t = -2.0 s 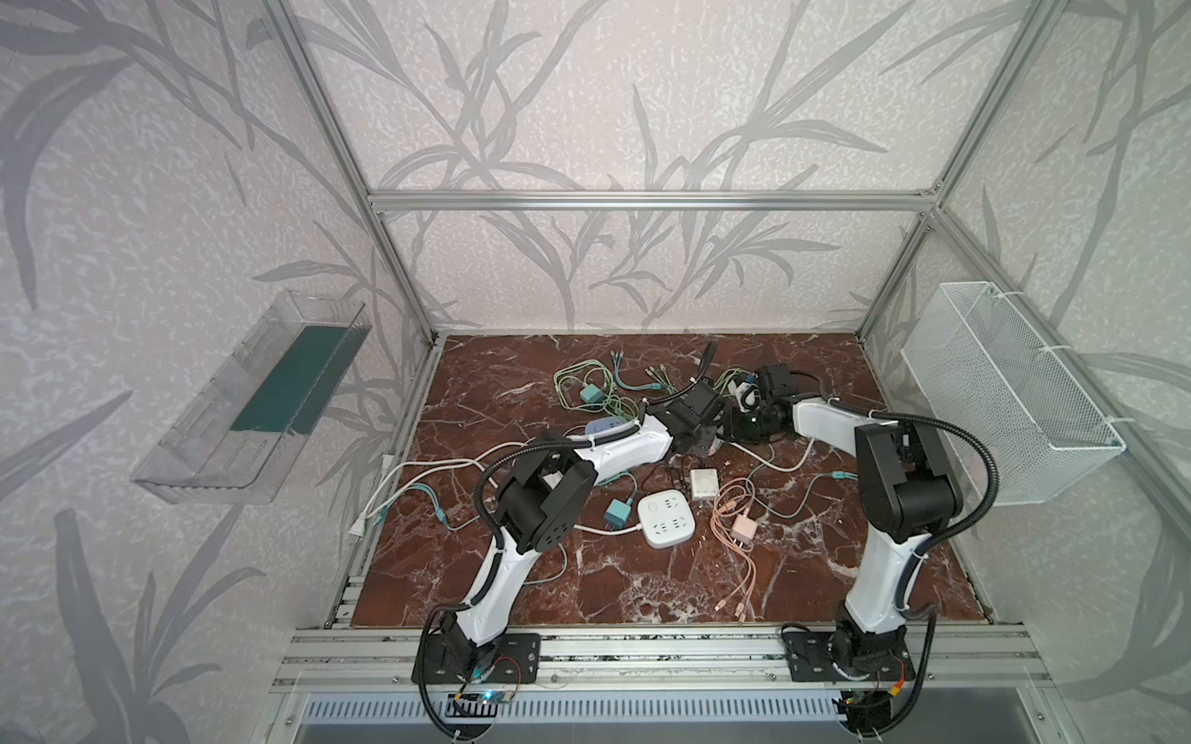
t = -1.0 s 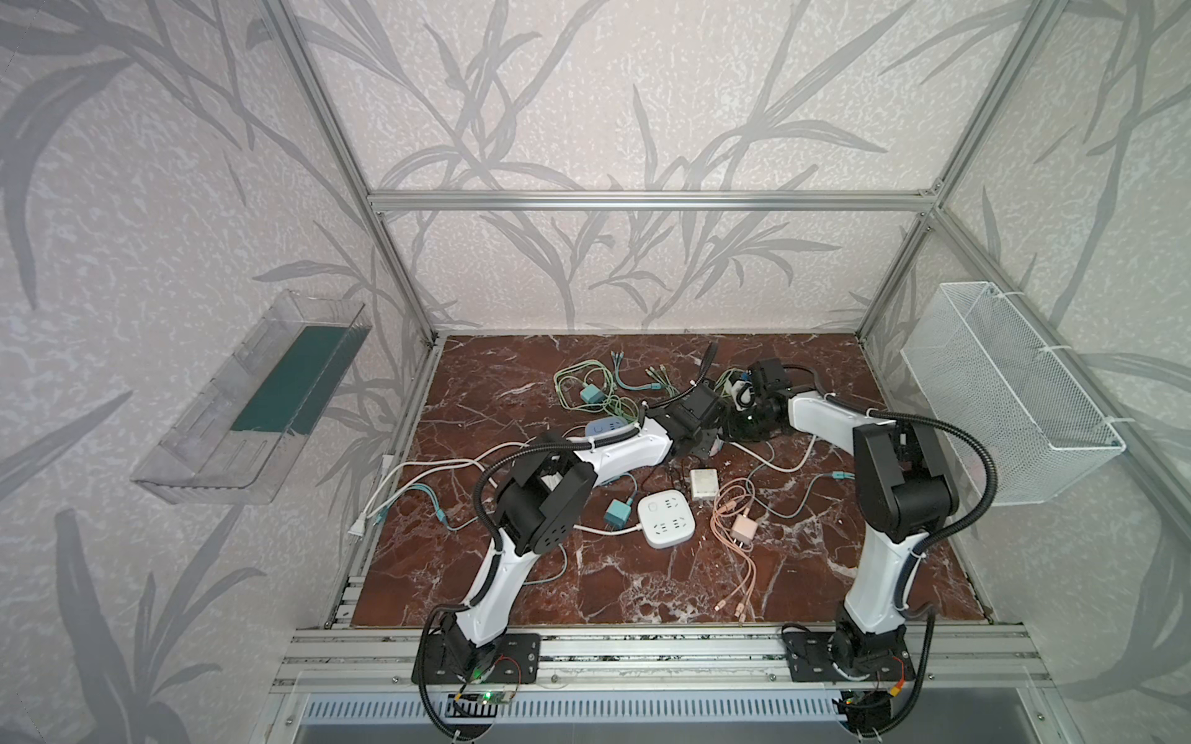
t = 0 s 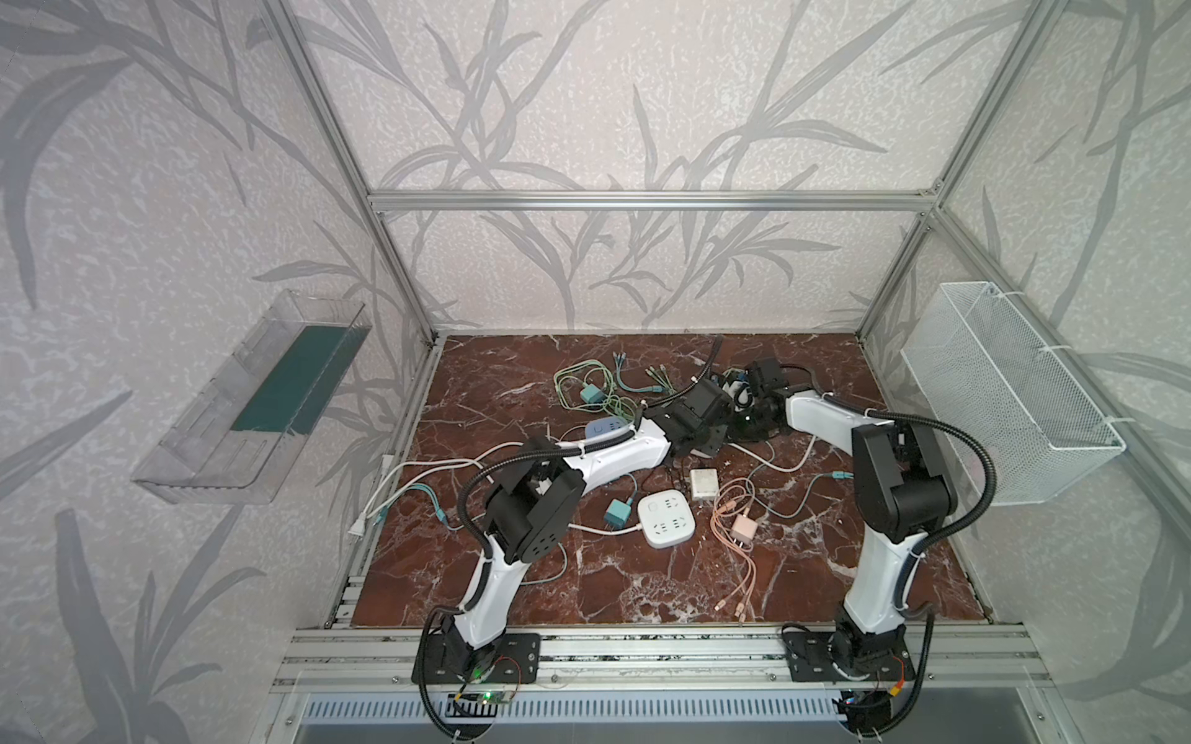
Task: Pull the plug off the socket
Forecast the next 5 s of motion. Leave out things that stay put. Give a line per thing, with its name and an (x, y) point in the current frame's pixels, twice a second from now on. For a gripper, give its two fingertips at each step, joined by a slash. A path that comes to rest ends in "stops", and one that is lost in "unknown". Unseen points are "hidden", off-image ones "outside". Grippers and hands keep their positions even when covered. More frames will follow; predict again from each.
left gripper: (705, 432)/(713, 448) (697, 432)/(705, 449) (686, 446)/(693, 462) (677, 452)/(684, 467) (673, 452)/(680, 467) (670, 450)/(678, 465) (667, 432)/(677, 446) (673, 424)/(682, 440) stops

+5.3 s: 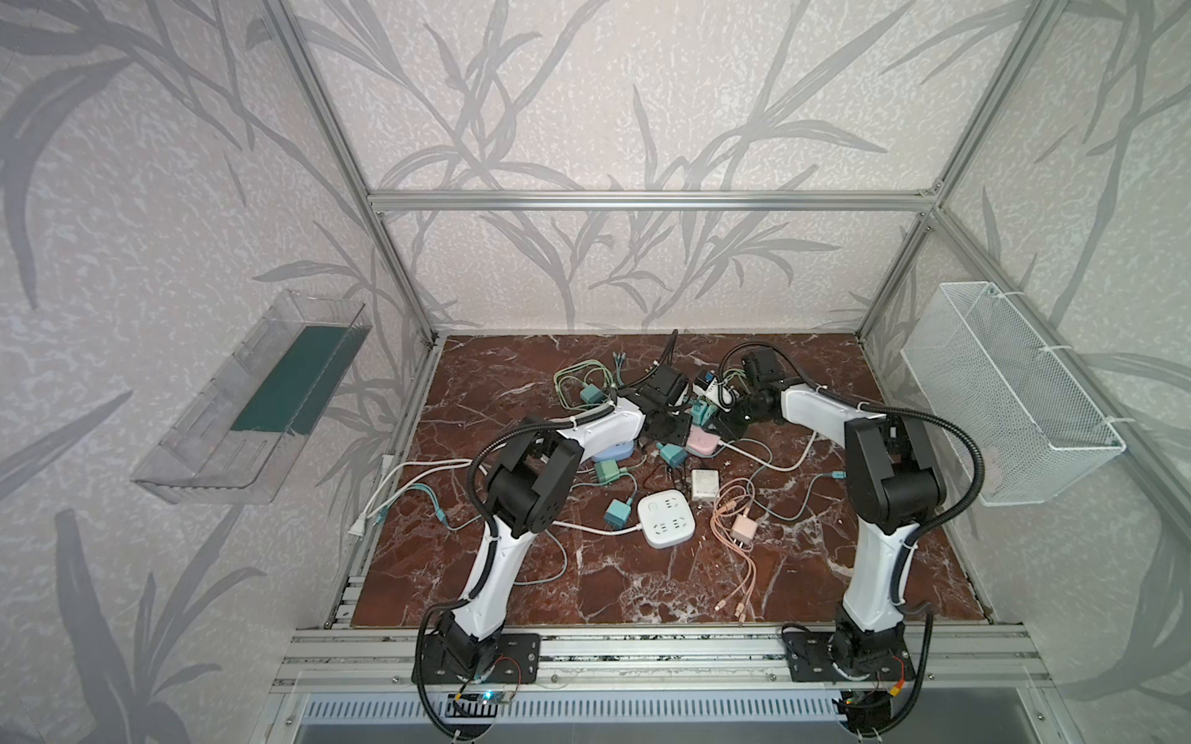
right gripper: (707, 426)/(713, 409) (707, 426)/(713, 409) (705, 424)/(713, 407) (704, 422)/(711, 407) (704, 422)/(711, 407) (707, 417)/(713, 403) (715, 410)/(721, 397) (728, 419)/(734, 405) (740, 436)/(746, 423) (745, 447)/(751, 434) (748, 454)/(754, 441)

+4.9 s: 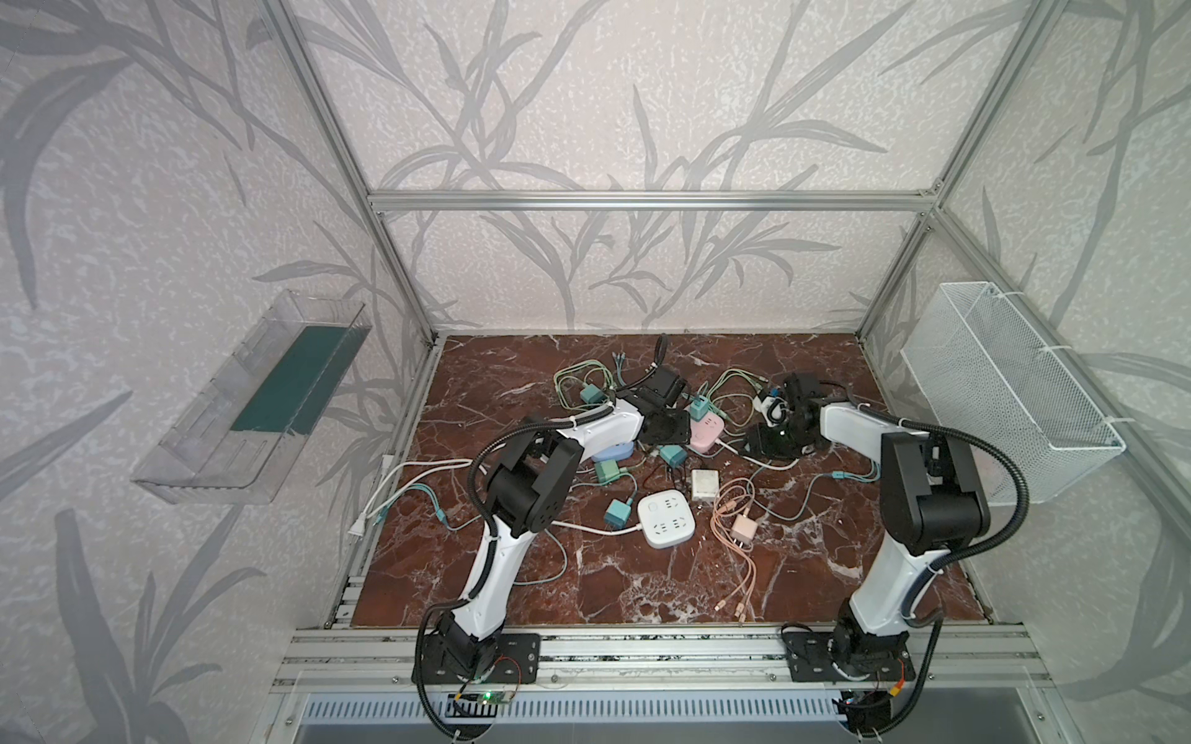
right gripper: (748, 454)/(754, 441) (754, 455)/(757, 440) (763, 452)/(759, 433) (756, 437)/(756, 417) (713, 428)/(717, 409) (699, 421)/(705, 403) stops

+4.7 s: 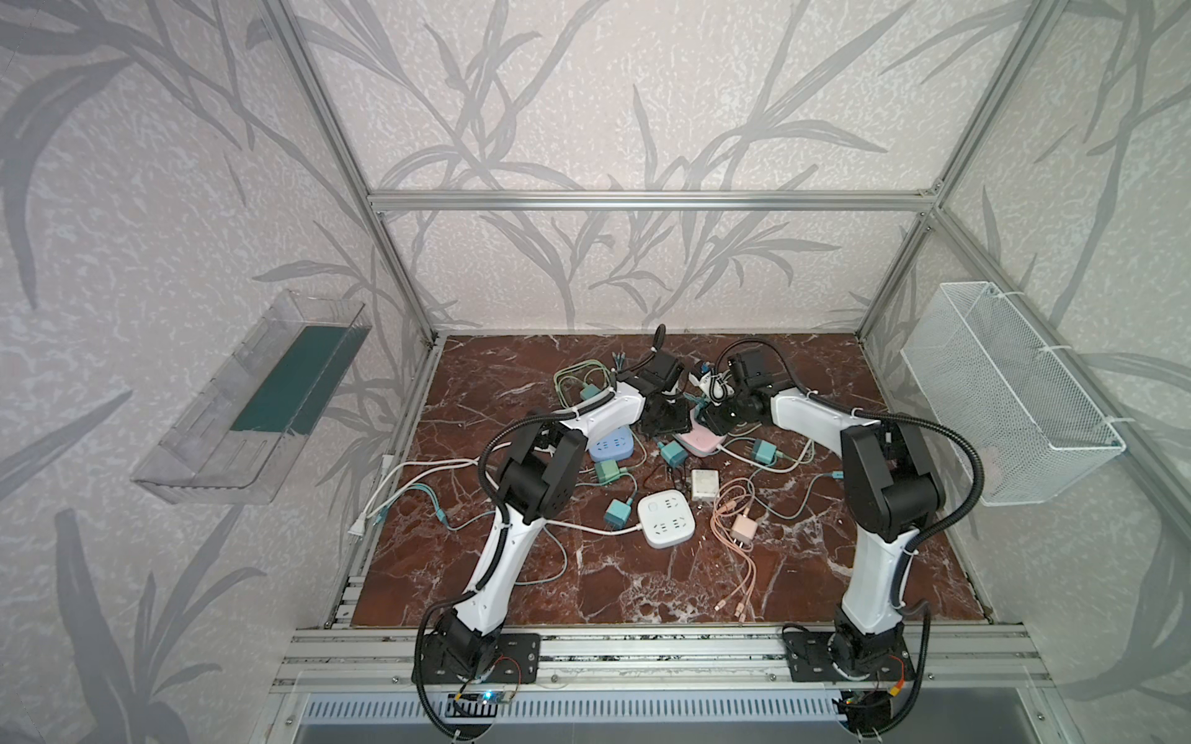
left gripper: (681, 415)/(687, 430) (682, 415)/(688, 430) (684, 415)/(689, 430) (685, 415)/(690, 430) (685, 415)/(690, 430) (683, 416)/(689, 430) (680, 418)/(686, 432) (678, 416)/(684, 431) (673, 411)/(678, 426) (662, 412)/(669, 427) (650, 416)/(657, 432)
right gripper: (700, 420)/(705, 405) (702, 418)/(708, 404) (705, 417)/(710, 402) (707, 415)/(713, 400) (722, 408)/(727, 393) (734, 416)/(738, 401) (735, 428)/(740, 413) (734, 431)/(741, 415) (733, 432)/(741, 415) (738, 437)/(745, 420) (747, 446)/(751, 428)

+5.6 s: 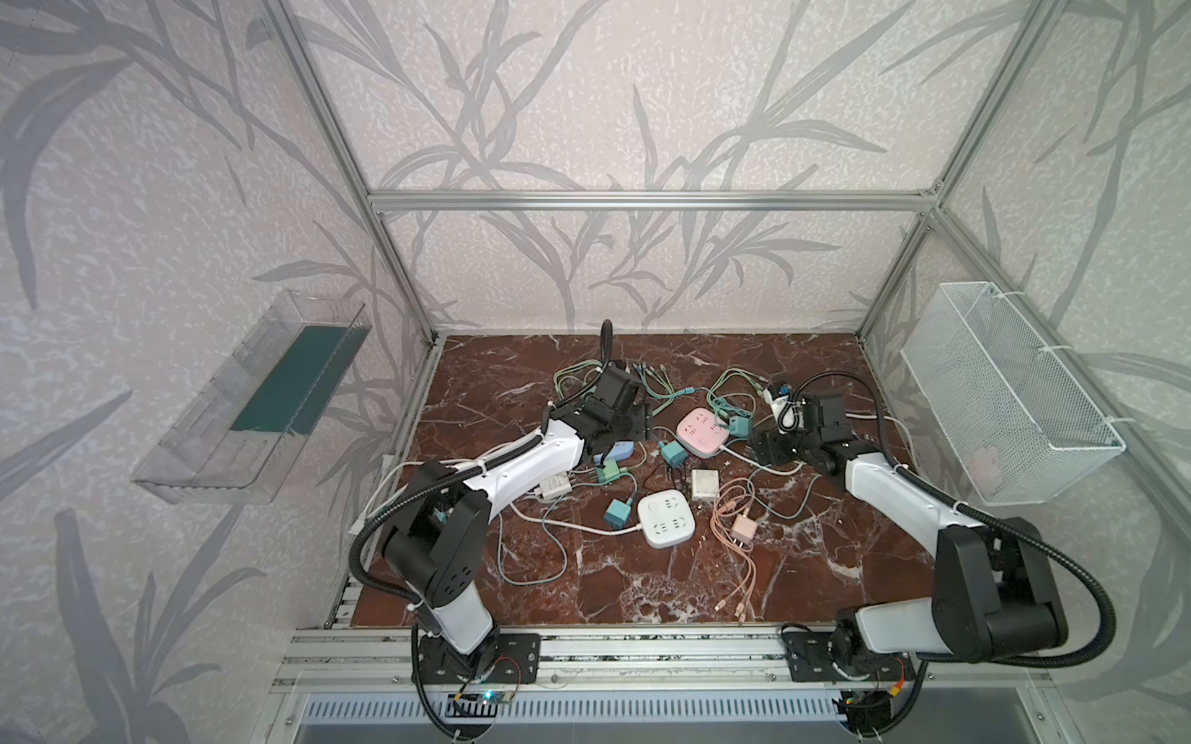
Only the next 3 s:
left gripper: (635, 420)/(644, 437) (594, 435)/(607, 448) (530, 441)/(551, 448) (480, 435)/(515, 441) stops

